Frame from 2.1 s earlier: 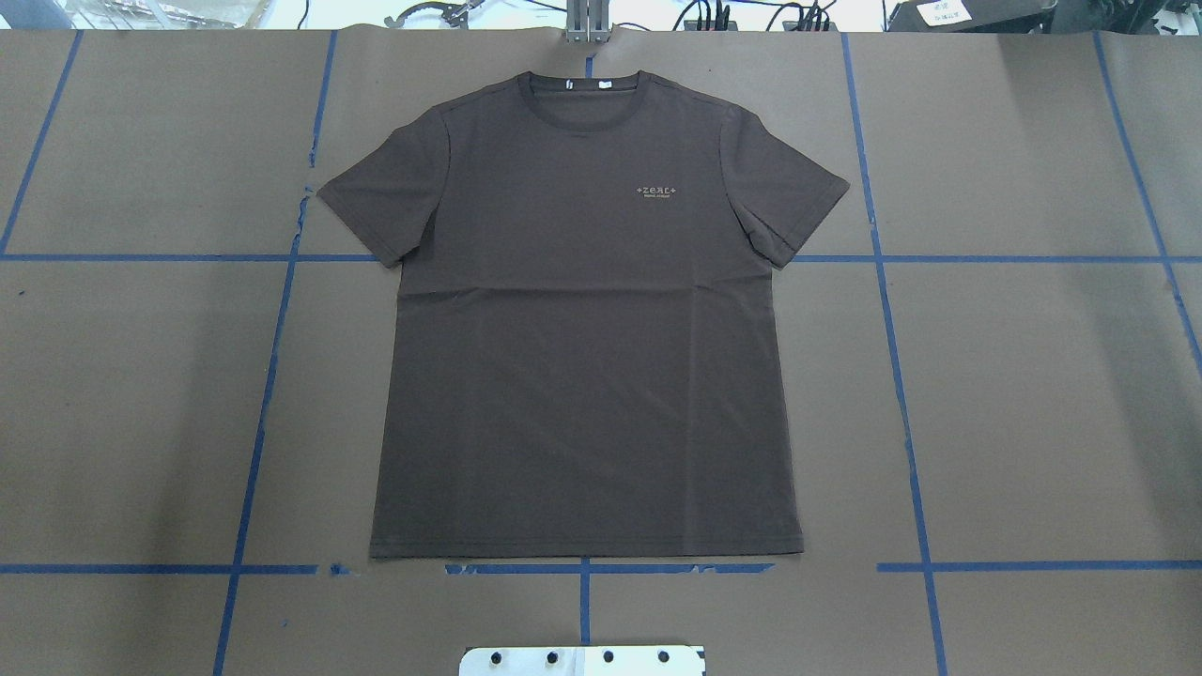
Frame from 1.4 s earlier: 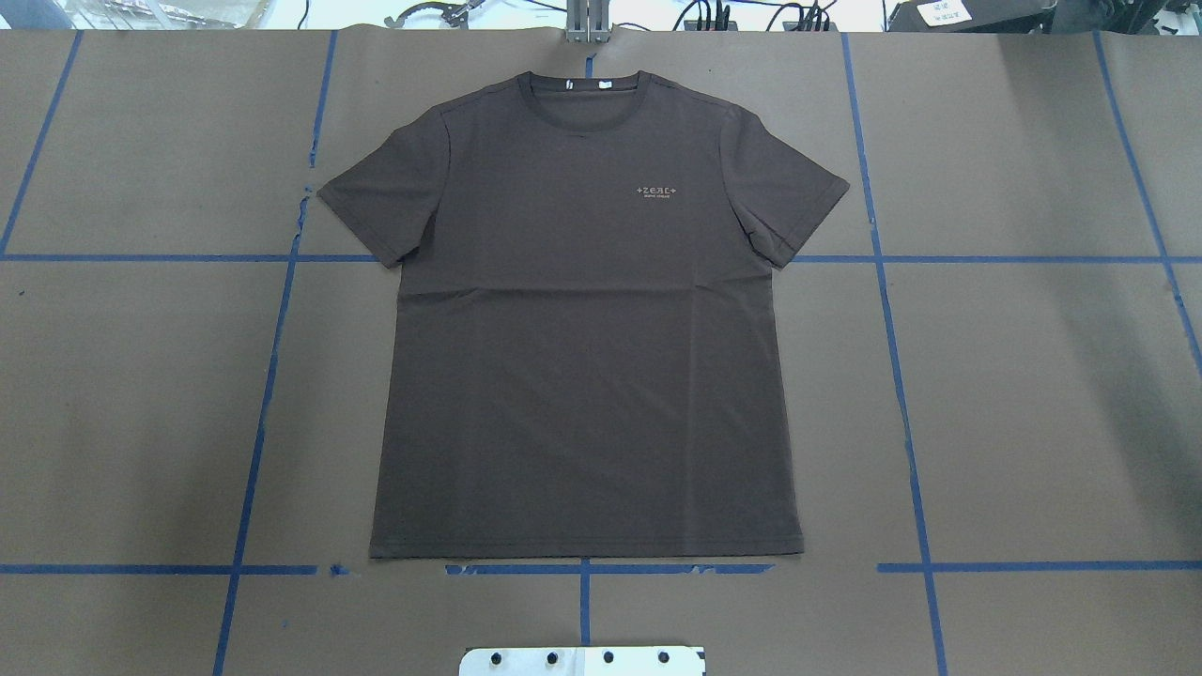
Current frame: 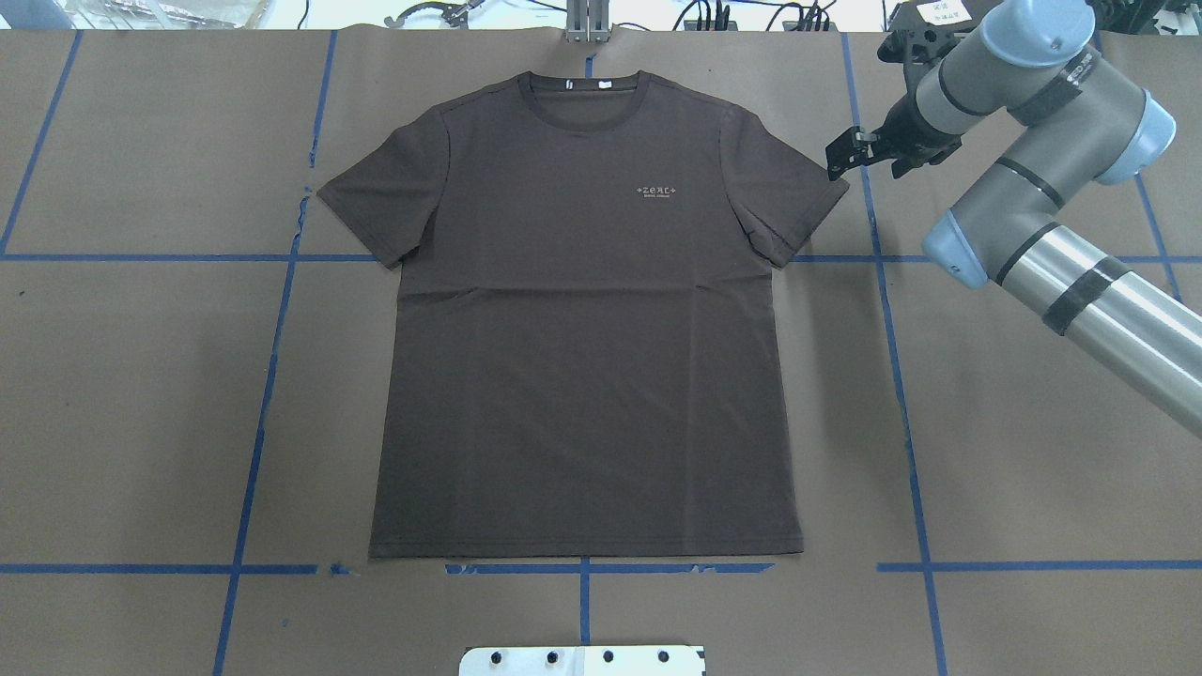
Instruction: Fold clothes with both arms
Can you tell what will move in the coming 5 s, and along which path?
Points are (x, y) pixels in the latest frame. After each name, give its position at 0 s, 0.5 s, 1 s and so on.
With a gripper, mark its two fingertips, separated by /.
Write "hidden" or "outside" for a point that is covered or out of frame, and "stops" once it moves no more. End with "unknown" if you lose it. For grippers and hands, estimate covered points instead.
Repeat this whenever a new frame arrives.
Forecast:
robot's left gripper: outside outside outside outside outside outside outside outside outside outside (122, 123)/(187, 122)
robot's right gripper: (833, 174)/(892, 172) (818, 184)/(876, 181) (808, 177)/(865, 173) (811, 183)/(862, 180) (815, 188)/(852, 186) (816, 185)/(828, 184) (786, 157)/(787, 157) (692, 150)/(692, 150) (652, 168)/(663, 167) (639, 172)/(698, 171) (748, 198)/(820, 202)

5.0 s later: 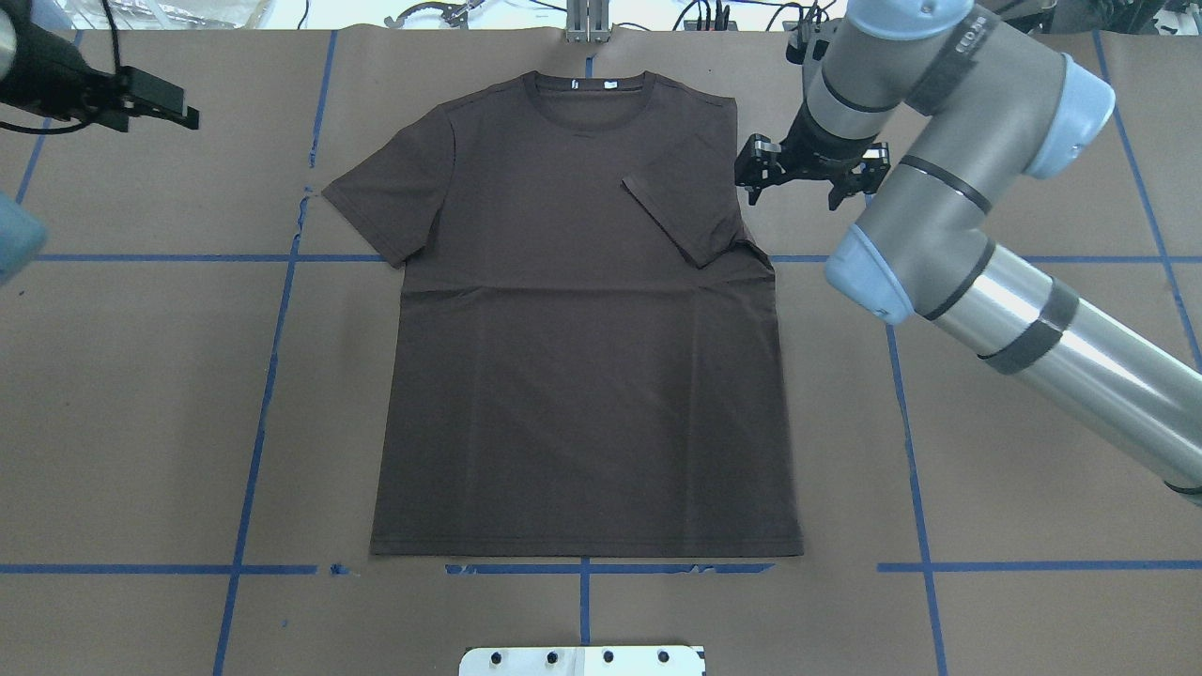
robot's left gripper: (127, 124)/(193, 123) (259, 147)/(324, 141) (293, 165)/(353, 159) (309, 180)/(369, 174) (307, 183)/(366, 177) (308, 184)/(364, 179) (321, 183)/(358, 180) (335, 182)/(348, 180) (342, 181)/(342, 181) (358, 169)/(358, 169) (438, 150)/(438, 150)
robot's right gripper: (751, 199)/(823, 203) (810, 232)/(885, 236) (807, 242)/(883, 246) stops

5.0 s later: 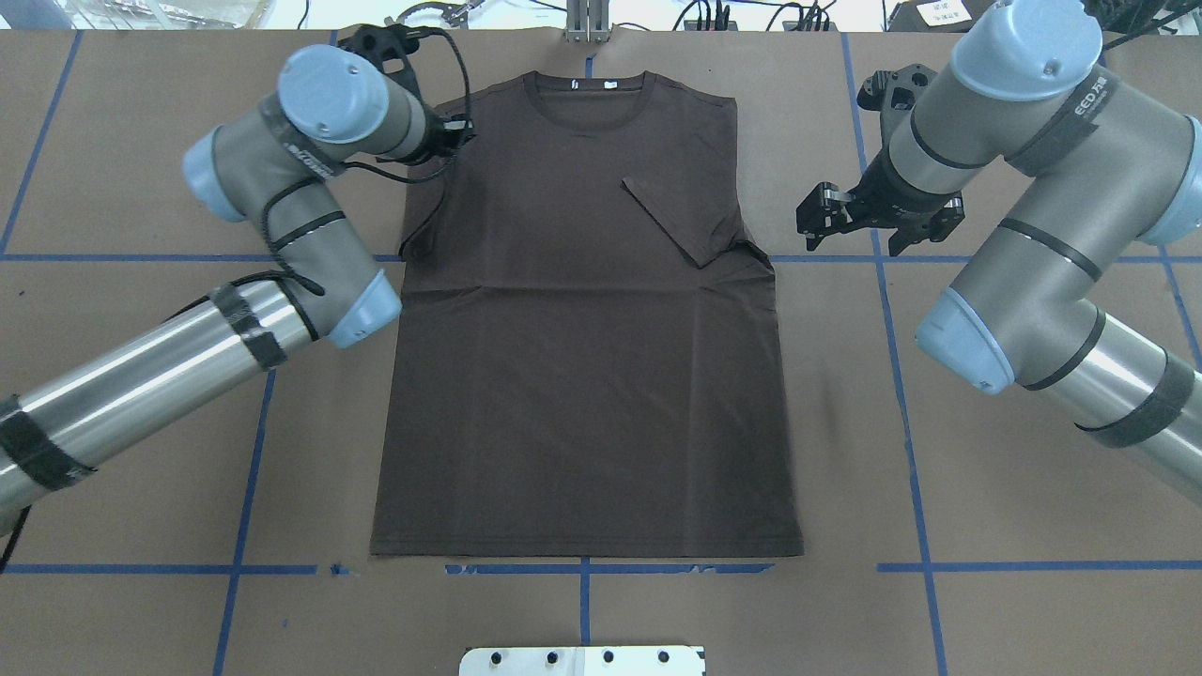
robot's left gripper: (443, 150)/(443, 150) (515, 159)/(515, 159) (530, 157)/(531, 156) (526, 167)/(551, 159) (503, 195)/(564, 177) (443, 220)/(514, 209) (411, 230)/(488, 222) stops
robot's right gripper: (811, 245)/(887, 249) (812, 247)/(887, 252) (811, 248)/(887, 252) (811, 249)/(886, 253) (805, 266)/(880, 273) (779, 375)/(850, 389) (751, 509)/(822, 522) (748, 545)/(820, 557) (757, 547)/(827, 559) (758, 549)/(825, 560) (771, 550)/(809, 556)

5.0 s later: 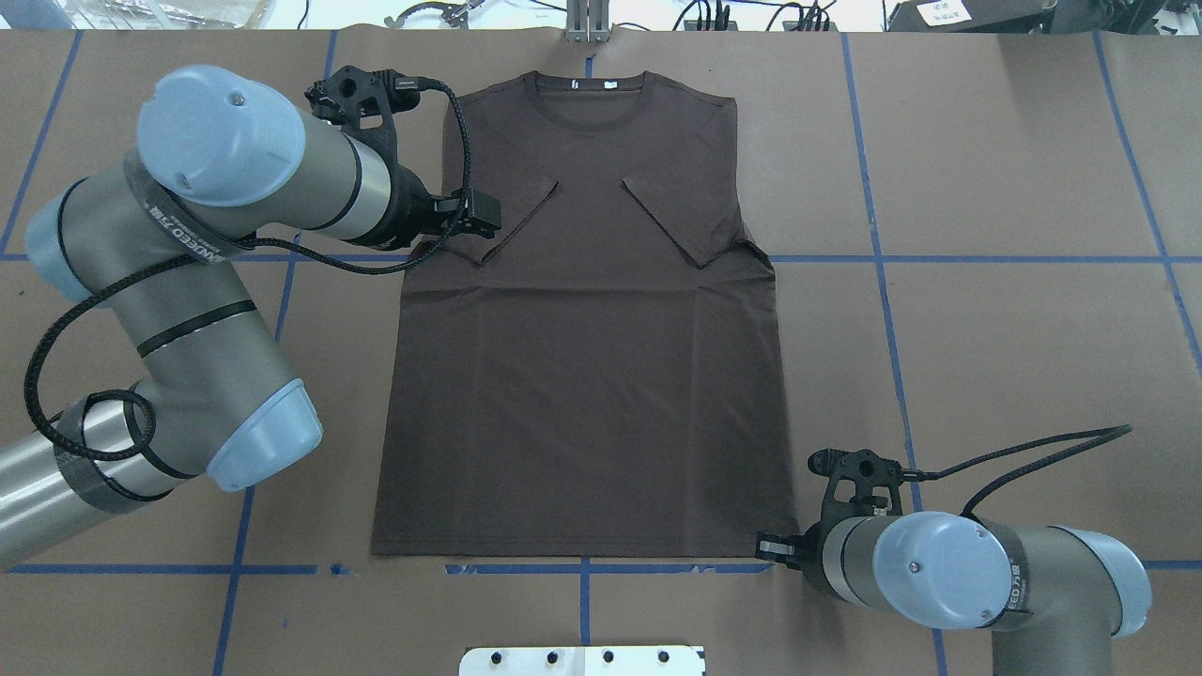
dark brown t-shirt: (588, 325) (588, 325) (588, 325) (588, 325) (588, 325) (588, 325) (588, 325) (587, 328) (583, 334) (585, 364) (590, 409)
robot's left gripper: (412, 236)/(489, 229) (412, 237)/(489, 229) (412, 277)/(487, 267) (387, 431)/(463, 404) (352, 512)/(427, 481) (350, 544)/(421, 511) (353, 555)/(422, 523) (364, 554)/(414, 529) (382, 548)/(402, 538) (398, 543)/(401, 542) (403, 583)/(406, 582)
robot's right gripper: (772, 549)/(809, 556) (792, 548)/(794, 548) (794, 543)/(796, 543) (788, 534)/(789, 535) (782, 534)/(783, 534) (781, 534)/(783, 534) (781, 532)/(783, 533) (782, 531)/(784, 532) (786, 529)/(787, 530) (790, 526)/(792, 527) (820, 577)/(821, 577)

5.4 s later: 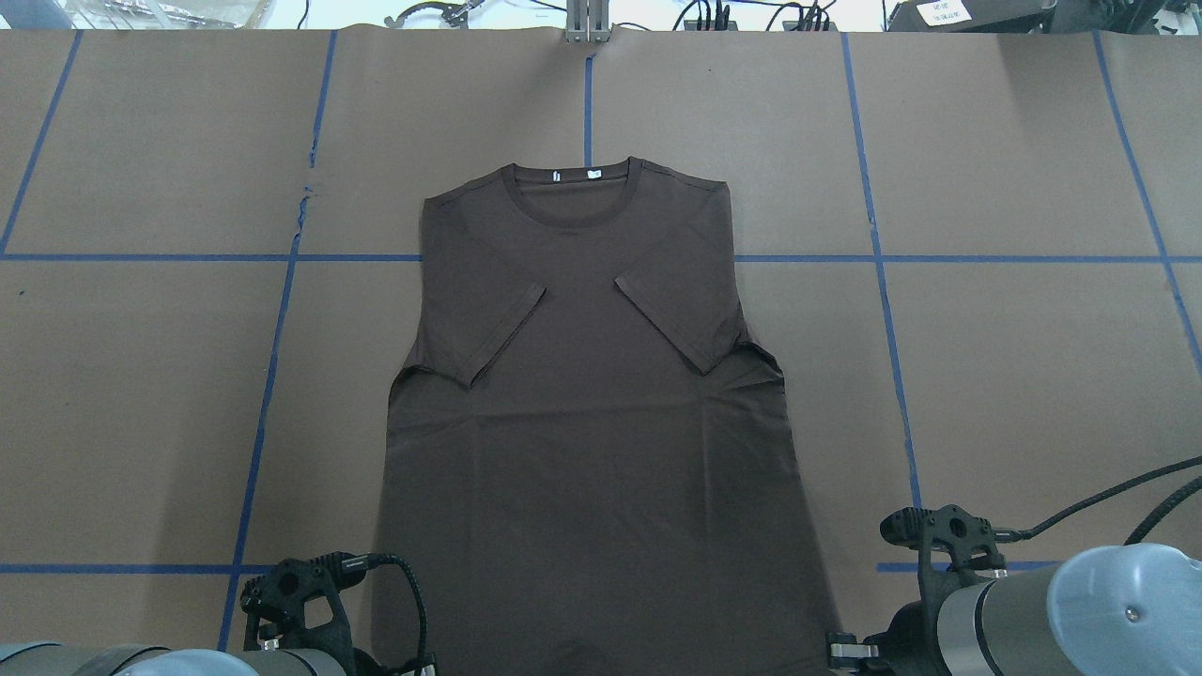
dark brown t-shirt: (594, 447) (588, 430) (589, 370) (587, 332) (586, 309) (582, 300) stops
robot's left gripper: outside (407, 636)/(410, 635) (419, 469)/(422, 468) (409, 333)/(412, 333) (402, 269)/(404, 268) (397, 218)/(399, 218) (404, 210)/(406, 209) (402, 211)/(405, 211) (406, 209)/(409, 208) (402, 211)/(421, 208) (380, 197)/(445, 186)
robot's right gripper: (842, 662)/(844, 662) (836, 591)/(838, 591) (789, 446)/(791, 446) (779, 311)/(780, 311) (785, 232)/(787, 232) (770, 209)/(772, 209) (760, 183)/(762, 184) (763, 176)/(764, 176) (757, 173)/(758, 173) (743, 173)/(763, 176) (725, 208)/(784, 215)

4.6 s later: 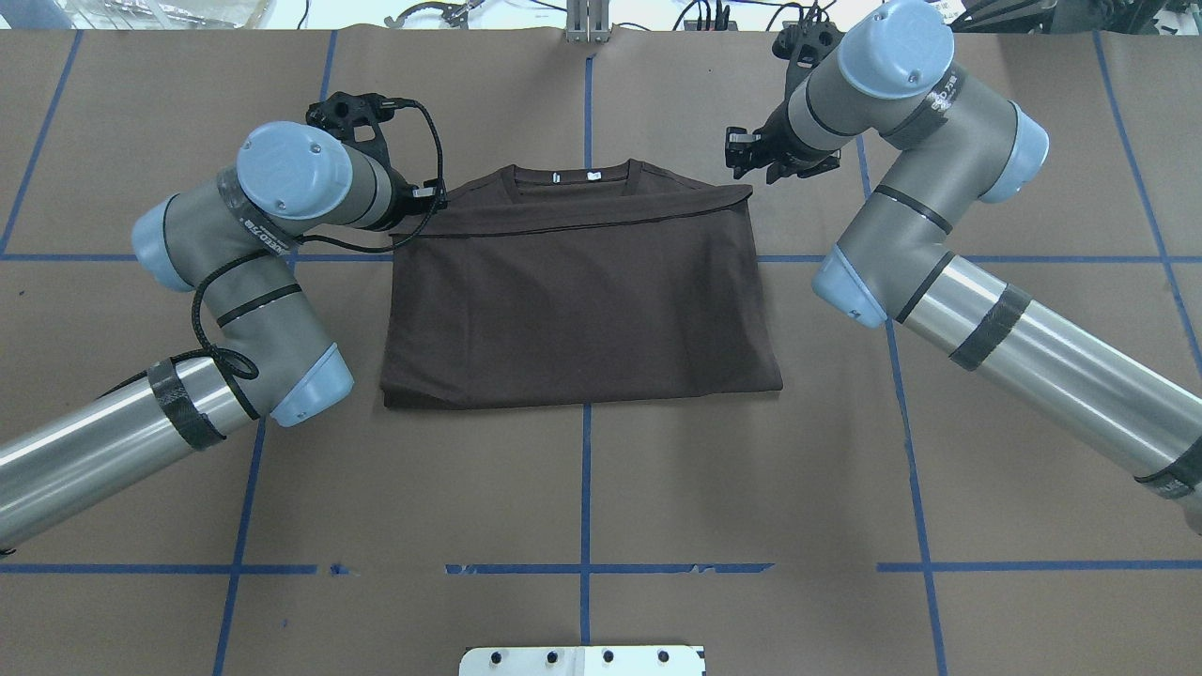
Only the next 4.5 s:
dark brown t-shirt: (579, 291) (579, 291) (579, 291) (579, 291) (600, 307) (633, 331) (665, 373) (697, 421) stops
robot's left gripper: (399, 212)/(428, 207) (375, 192)/(441, 181) (352, 187)/(419, 181) (353, 184)/(420, 178) (354, 183)/(422, 176) (360, 180)/(428, 173) (365, 185)/(434, 179) (378, 239)/(445, 223) (422, 375)/(485, 345) (451, 448)/(511, 418)
robot's right gripper: (738, 174)/(765, 177) (727, 228)/(791, 235) (734, 337)/(797, 337) (729, 363)/(792, 360) (751, 364)/(769, 363) (804, 402)/(805, 402) (864, 539)/(865, 539) (831, 567)/(863, 563) (805, 465)/(874, 463) (799, 438)/(868, 438)

